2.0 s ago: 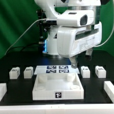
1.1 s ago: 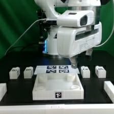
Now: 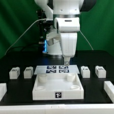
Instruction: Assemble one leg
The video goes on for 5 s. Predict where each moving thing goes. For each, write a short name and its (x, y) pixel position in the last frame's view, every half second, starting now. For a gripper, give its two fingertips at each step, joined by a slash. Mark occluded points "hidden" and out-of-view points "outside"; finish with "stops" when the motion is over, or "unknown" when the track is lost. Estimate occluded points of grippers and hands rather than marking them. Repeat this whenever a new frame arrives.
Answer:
white square tabletop: (58, 87) (58, 87) (58, 87) (58, 88) (59, 89) (59, 89) (72, 94) (80, 94) (86, 95) stops
gripper: (66, 65)/(64, 59) (57, 75)/(54, 69) (58, 83)/(57, 76) (57, 80)/(57, 78) (57, 79)/(57, 79) (57, 79)/(57, 79) (70, 84)/(69, 83) (81, 85)/(81, 84) (81, 85)/(81, 85) (82, 88)/(80, 82) (82, 89)/(80, 81)

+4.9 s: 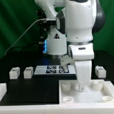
gripper: (82, 89)/(80, 81) (82, 89)/(79, 81) (86, 72)/(89, 66) (94, 68)/(107, 64) (98, 68)/outside (100, 70)/outside (98, 68)/(113, 67) (99, 69)/outside (97, 71)/(112, 70) (96, 72)/(110, 70) (100, 71)/(107, 71)

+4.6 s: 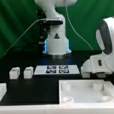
white table leg with tags: (101, 72) (102, 71) (103, 70) (103, 67) (102, 51) (102, 45) (103, 46) (110, 46) (112, 51) (112, 61) (112, 72)
gripper: (96, 72)/(110, 70) (100, 71)/(106, 71) (100, 71)/(107, 71) (100, 68)/(107, 67) (98, 52)/(105, 51) (97, 45)/(105, 44) (99, 46)/(107, 45) (105, 47)/outside (107, 53)/outside (105, 63)/outside (108, 72)/outside

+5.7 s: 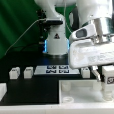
white square tabletop: (86, 95) (86, 95) (86, 95) (86, 94) (85, 95) (84, 95) (83, 95) stops
white table leg with tags: (109, 81) (108, 84) (108, 86) (108, 86) (109, 87) (108, 87) (108, 87) (108, 87) (107, 86) (107, 86) (107, 86)
gripper: (103, 81)/(113, 79) (102, 84)/(112, 82) (104, 87)/(113, 85) (103, 87)/(113, 85) (104, 87)/outside (101, 88)/(112, 88) (95, 89)/outside (95, 89)/outside (92, 78)/outside (91, 75)/outside (91, 78)/outside

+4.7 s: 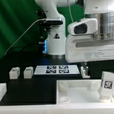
white table leg with tags: (107, 86) (106, 86) (105, 86) (104, 86) (103, 87) (103, 87) (104, 88) (105, 88) (105, 88) (105, 88) (104, 88)
gripper: (91, 75)/outside (92, 79)/outside (98, 80)/(110, 79) (99, 79)/(110, 80) (95, 82)/(102, 84) (98, 81)/(100, 85) (103, 81)/(100, 85) (104, 79)/(98, 88) (100, 77)/(107, 86) (96, 78)/outside (97, 80)/outside

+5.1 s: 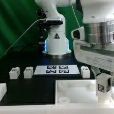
white square tabletop: (82, 95) (83, 95) (85, 95) (85, 95) (85, 95) (85, 95) stops
white table leg with tags: (104, 88) (105, 89) (107, 89) (107, 89) (107, 89) (108, 89) (108, 89) stops
gripper: (100, 80)/(112, 85) (105, 80)/(109, 85) (110, 81)/(110, 86) (105, 80)/outside (97, 82)/outside (103, 83)/outside (107, 83)/(113, 87) (107, 82)/(111, 86) (104, 81)/outside (96, 83)/outside (101, 85)/outside

